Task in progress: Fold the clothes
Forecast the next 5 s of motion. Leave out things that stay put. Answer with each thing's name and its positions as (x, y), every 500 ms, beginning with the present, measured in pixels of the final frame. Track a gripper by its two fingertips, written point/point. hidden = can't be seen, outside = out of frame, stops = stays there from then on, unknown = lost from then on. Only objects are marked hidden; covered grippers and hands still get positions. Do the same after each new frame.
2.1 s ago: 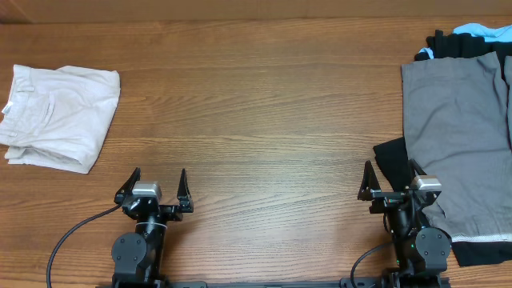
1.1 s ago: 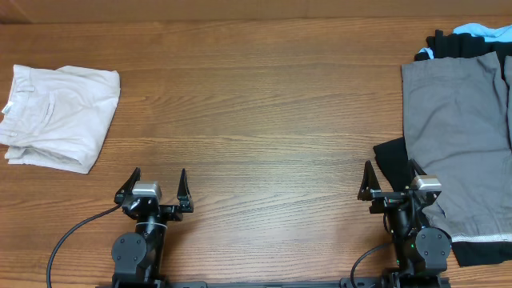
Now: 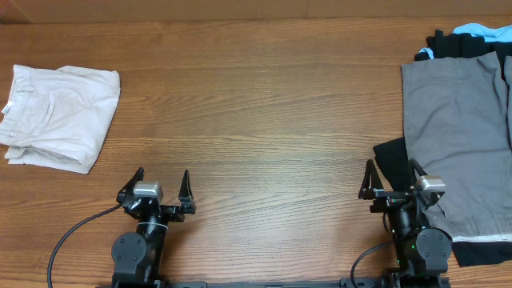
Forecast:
grey shorts: (462, 146) (462, 146) (462, 146) (462, 146) (462, 146) (463, 146) (463, 144) (435, 135) (392, 122) (360, 112) (358, 114)
robot's left gripper: (144, 169)/(186, 171) (140, 157)/(184, 159) (144, 145)/(188, 145) (149, 144)/(191, 144) (149, 144)/(192, 144) (149, 142)/(192, 142) (150, 141)/(192, 142) (150, 138)/(192, 139) (150, 135)/(192, 136) (166, 137)/(205, 137) (228, 163)/(259, 154)
robot's right gripper: (369, 161)/(409, 160) (386, 135)/(430, 141) (378, 97)/(419, 109) (388, 96)/(425, 107) (396, 113)/(418, 118) (420, 121)/(420, 121) (425, 102)/(425, 102) (365, 95)/(366, 95) (245, 53)/(266, 50) (313, 79)/(352, 83) (375, 89)/(416, 102)

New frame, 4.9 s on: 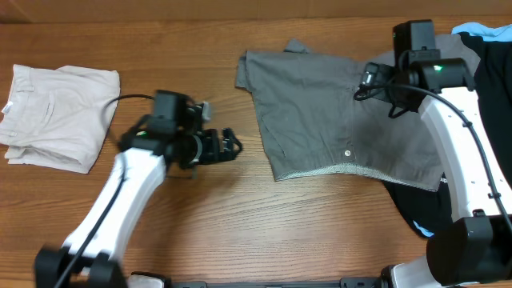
grey shorts: (358, 114) (358, 114) (304, 146) (263, 158) (255, 160) (255, 160) (255, 160) (255, 160) (254, 154) (264, 117) (258, 103)
robot's left gripper: (210, 155)/(242, 148) (273, 173)/(293, 164) (223, 203)/(224, 203) (153, 201)/(153, 201) (154, 200)/(154, 200) (154, 199)/(154, 199) (154, 199)/(154, 199) (154, 199)/(154, 199) (154, 196)/(154, 196) (150, 108)/(150, 108) (125, 78)/(144, 63)
robot's right gripper: (368, 86)/(409, 98) (378, 92)/(419, 106) (380, 94)/(421, 108) (317, 88)/(348, 87) (245, 76)/(275, 60) (225, 83)/(249, 67) (228, 78)/(240, 71) (239, 75)/(239, 75) (270, 57)/(270, 57) (340, 39)/(340, 39) (349, 49)/(383, 55)

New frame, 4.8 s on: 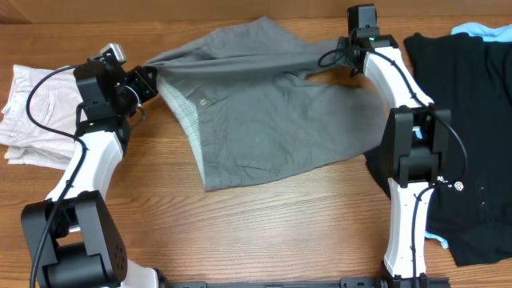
grey shorts: (259, 103) (257, 103) (256, 103) (256, 103) (256, 103) (257, 104) (250, 118) (237, 133) (234, 134) (233, 134) (239, 138)
robot's left gripper: (152, 71)/(153, 70) (127, 114)/(153, 90) (188, 180)/(215, 163) (210, 183)/(228, 171) (191, 166)/(211, 155) (208, 166)/(219, 159) (186, 207)/(186, 207) (157, 204)/(158, 204) (146, 201)/(146, 201) stops
robot's right gripper: (352, 53)/(357, 53) (374, 58)/(412, 69) (371, 109)/(408, 125) (367, 113)/(403, 129) (367, 112)/(403, 128) (367, 112)/(403, 128) (368, 115)/(405, 130) (363, 126)/(399, 139) (307, 92)/(338, 95) (324, 91)/(324, 91) (353, 88)/(353, 88)

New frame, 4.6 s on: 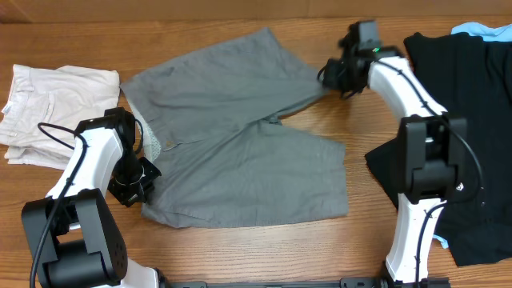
grey shorts: (234, 134) (241, 138) (248, 142) (250, 144) stops
robot's left gripper: (147, 201)/(147, 201) (148, 201)/(148, 201) (147, 194)/(148, 194) (122, 188)/(158, 164) (129, 213)/(164, 187) (163, 237)/(185, 210) (163, 234)/(182, 209) (164, 226)/(177, 210) (146, 228)/(168, 204) (154, 215)/(155, 215) (156, 221)/(156, 221)
robot's right gripper: (330, 80)/(330, 80) (358, 101)/(360, 102) (356, 105)/(384, 115) (381, 100)/(417, 124) (375, 147)/(402, 181) (334, 217)/(356, 252) (331, 218)/(353, 254) (331, 219)/(353, 255) (329, 217)/(351, 252) (329, 216)/(351, 252) (323, 217)/(340, 245)

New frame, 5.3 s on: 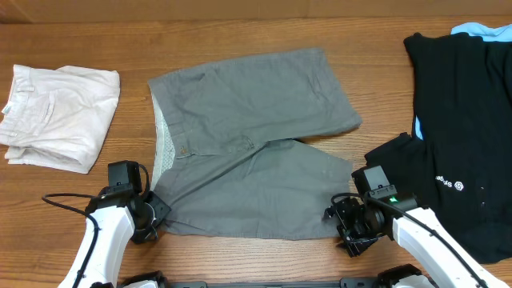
grey shorts: (249, 146) (249, 146) (248, 146) (248, 139) (252, 113) (253, 105) (252, 102) (251, 101) (249, 102) (248, 102) (251, 107)
robot's left gripper: (159, 223)/(159, 223) (162, 230)/(162, 229) (163, 231)/(163, 231) (154, 213)/(154, 213) (147, 156)/(148, 156) (143, 120)/(144, 119) (147, 108)/(149, 106) (144, 109)/(146, 105) (136, 122)/(154, 95) (137, 116)/(165, 92) (165, 126)/(197, 108)
robot's right gripper: (324, 221)/(338, 245) (332, 225)/(343, 244) (347, 225)/(351, 230) (361, 200)/(361, 200) (369, 92)/(369, 92) (351, 53)/(351, 53) (335, 42)/(335, 42) (325, 34)/(325, 34) (317, 30)/(346, 40) (344, 92)/(373, 108) (340, 115)/(341, 116)

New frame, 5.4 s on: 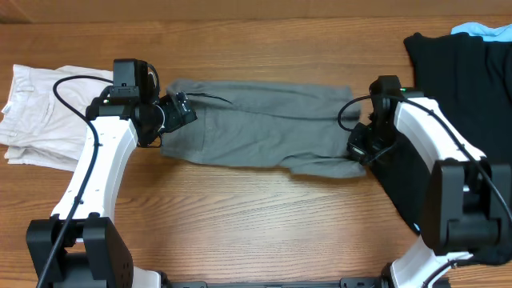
robot's left gripper: (161, 130)/(193, 112) (160, 131)/(193, 113) (160, 131)/(193, 113) (160, 131)/(193, 113) (160, 129)/(191, 112) (206, 117)/(206, 117) (220, 93)/(235, 91) (203, 80)/(221, 70) (163, 98)/(185, 80) (167, 125)/(192, 110) (202, 123)/(203, 123)
robot's right gripper: (354, 161)/(357, 163) (356, 111)/(376, 122) (349, 111)/(354, 114) (350, 72)/(350, 73) (339, 97)/(356, 106) (333, 124)/(337, 126) (332, 139)/(336, 140) (333, 141)/(337, 143) (330, 140)/(341, 144) (329, 144)/(343, 149) (331, 148)/(344, 154)

